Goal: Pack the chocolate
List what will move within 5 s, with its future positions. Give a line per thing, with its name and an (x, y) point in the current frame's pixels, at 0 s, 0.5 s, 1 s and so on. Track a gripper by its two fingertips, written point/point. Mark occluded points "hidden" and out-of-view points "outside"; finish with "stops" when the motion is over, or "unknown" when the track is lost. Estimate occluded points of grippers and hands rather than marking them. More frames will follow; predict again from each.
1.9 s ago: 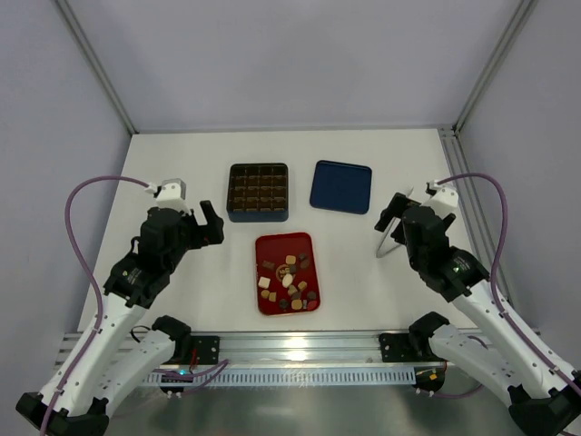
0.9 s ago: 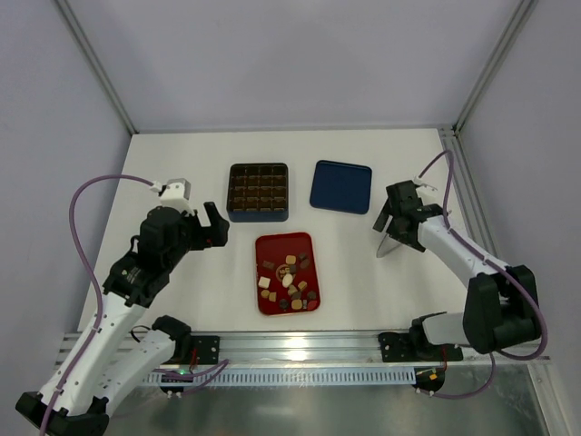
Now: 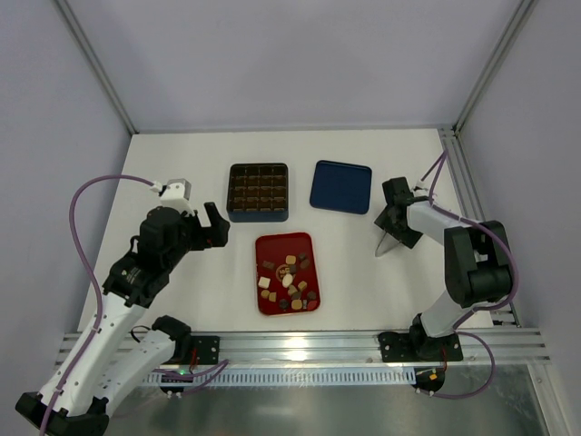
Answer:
metal tongs: (399, 226) (400, 226) (405, 220) (395, 223) (361, 235) (324, 250) (321, 259) (322, 265) stops
robot's right gripper: (386, 229)/(406, 244) (391, 233)/(402, 241) (398, 222)/(411, 230) (391, 229)/(405, 235) (354, 241)/(366, 242) (319, 260)/(330, 258) (316, 268)/(327, 265) (317, 274)/(329, 270) (319, 279)/(330, 275) stops

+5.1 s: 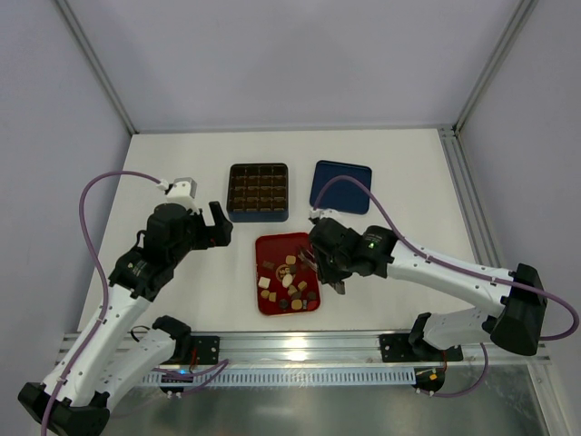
metal tongs: (322, 269) (316, 254) (284, 207) (261, 182) (257, 184) (254, 187) (254, 185) (258, 172) (299, 214) (309, 257) (297, 273)
small brown chocolate: (302, 252) (293, 232) (265, 187) (243, 164) (240, 168) (240, 174) stops
robot's right gripper: (320, 277)/(327, 275) (314, 263)/(322, 260) (279, 207)/(287, 206) (258, 190)/(265, 188) (253, 191)/(260, 189) (251, 195)/(262, 193) (251, 193)/(262, 191) (253, 181)/(264, 179) (295, 214)/(307, 211) (306, 273)/(317, 266) (297, 284)/(308, 277)

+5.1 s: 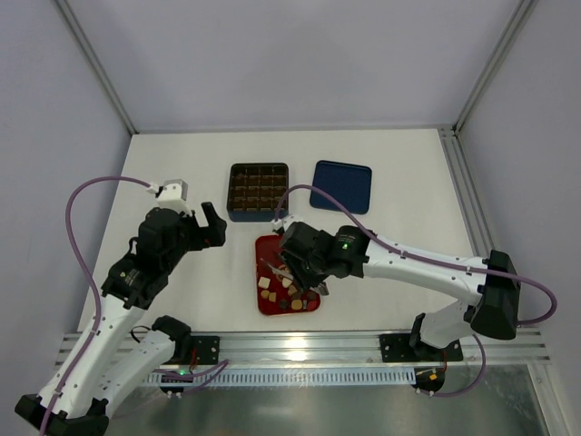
metal tongs: (296, 274) (296, 277) (295, 278) (293, 278) (293, 277) (294, 272) (298, 261) (289, 219) (275, 184) stops
rectangular brown chocolate: (269, 265) (269, 265) (269, 263) (268, 262) (268, 261) (270, 258) (274, 246) (263, 202) (256, 167) stops
robot's right gripper: (297, 284)/(307, 277) (296, 286)/(306, 279) (295, 286)/(302, 281) (293, 286)/(301, 280) (293, 286)/(301, 280) (295, 279)/(301, 275) (299, 271)/(306, 266) (291, 227)/(298, 224) (272, 189)/(279, 186) (269, 186)/(276, 184) (267, 191)/(276, 188)

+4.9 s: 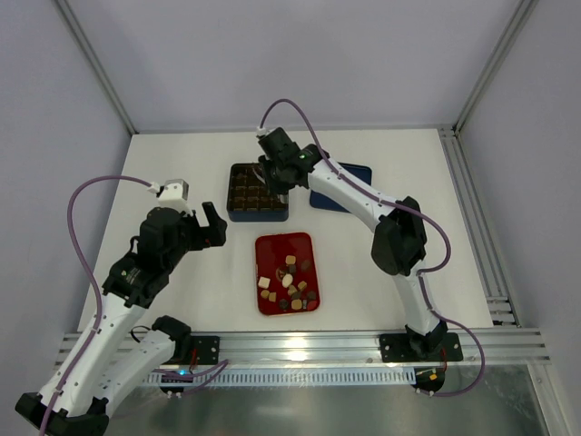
metal tongs: (271, 183) (271, 182) (282, 182) (305, 242) (316, 274) (317, 280) (317, 283) (316, 279) (306, 243) (288, 182) (282, 180)
dark square chocolate: (292, 269) (292, 269) (292, 269) (292, 269) (292, 269) (292, 269) (293, 268) (293, 262) (285, 225) (271, 162) (268, 165)
robot's right gripper: (268, 190)/(275, 188) (267, 191)/(277, 188) (280, 189)/(290, 186) (305, 255)/(316, 251) (312, 282)/(322, 278) (314, 289)/(324, 285) (314, 292)/(323, 289) (315, 290)/(323, 287) (312, 263)/(319, 260) (288, 191)/(295, 189) (278, 187)/(284, 185)

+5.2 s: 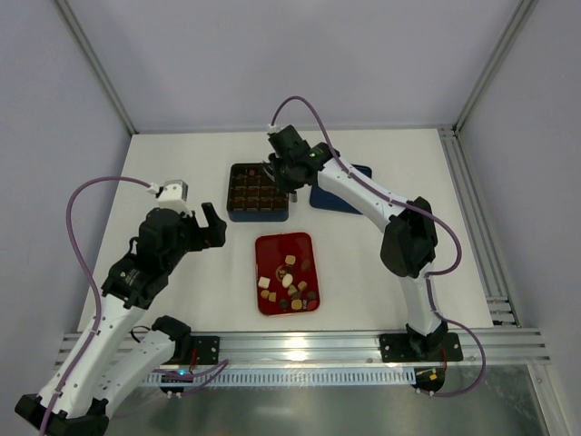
metal tongs: (281, 180) (281, 180) (287, 184) (309, 215) (314, 274) (297, 286) (296, 291) (294, 292) (295, 290) (297, 288) (296, 283)
white square chocolate: (264, 282) (264, 282) (264, 282) (264, 282) (264, 282) (264, 282) (264, 282) (263, 279) (265, 276) (268, 271) (267, 267)
robot's right gripper: (278, 188)/(285, 186) (278, 188)/(287, 186) (278, 188)/(289, 186) (308, 228)/(318, 224) (311, 286)/(321, 281) (297, 298)/(307, 290) (297, 301)/(307, 293) (295, 301)/(304, 294) (297, 299)/(306, 291) (299, 297)/(307, 290) (296, 293)/(303, 288)

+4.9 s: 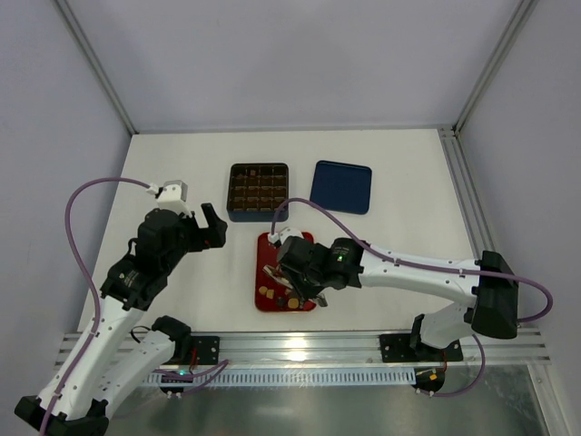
metal tongs: (296, 285) (293, 269) (299, 197) (295, 188) (293, 185) (292, 182) (306, 197) (300, 257) (298, 296) (300, 308) (300, 312)
white square chocolate: (268, 270) (265, 254) (277, 175) (279, 170) (281, 170) (281, 175) stops
robot's right gripper: (297, 294)/(303, 289) (295, 277)/(302, 272) (297, 205)/(304, 203) (289, 190)/(296, 188) (291, 191)/(298, 190) (288, 189)/(299, 187) (301, 203)/(313, 200) (301, 277)/(311, 271) (298, 307)/(308, 299) (300, 319)/(310, 311) (301, 319)/(309, 313)

